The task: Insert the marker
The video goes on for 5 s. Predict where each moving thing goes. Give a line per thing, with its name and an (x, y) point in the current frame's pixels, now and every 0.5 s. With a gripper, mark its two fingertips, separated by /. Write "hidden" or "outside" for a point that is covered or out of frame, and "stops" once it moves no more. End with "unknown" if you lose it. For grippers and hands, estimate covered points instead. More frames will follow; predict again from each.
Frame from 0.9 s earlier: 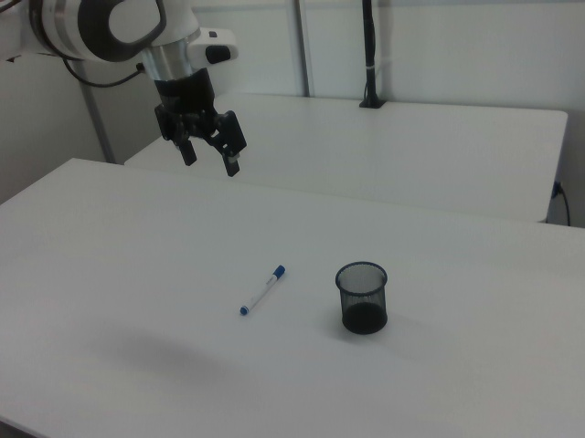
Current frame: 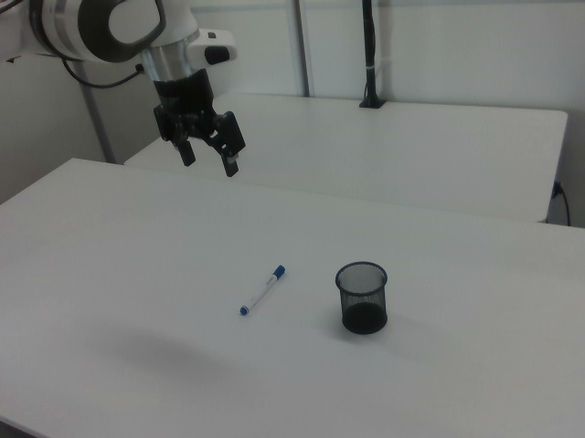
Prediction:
white marker with blue cap: (262, 290) (262, 290) (262, 290) (262, 290) (262, 290) (262, 290) (272, 270) (285, 245) (304, 233) (331, 241) (358, 248)
gripper: (231, 173)/(192, 164) (231, 174)/(192, 165) (263, 190)/(218, 189) (293, 235)/(252, 234) (286, 265)/(257, 260) (284, 271)/(267, 267) (279, 277)/(268, 275) (283, 260)/(277, 258) (336, 196)/(329, 194) (366, 207)/(358, 206) (378, 217)/(370, 216)

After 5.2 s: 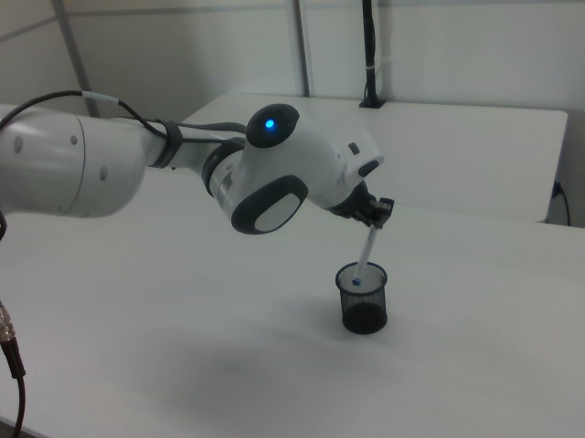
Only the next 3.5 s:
white marker with blue cap: (367, 251) (365, 265) (363, 279) (362, 289) stops
gripper: (380, 224)/(372, 224) (383, 243)/(375, 243) (390, 248)/(363, 245) (386, 215)/(342, 208) (342, 194)/(292, 181) (282, 187)/(230, 167) (225, 171)/(187, 153) (229, 176)/(191, 167)

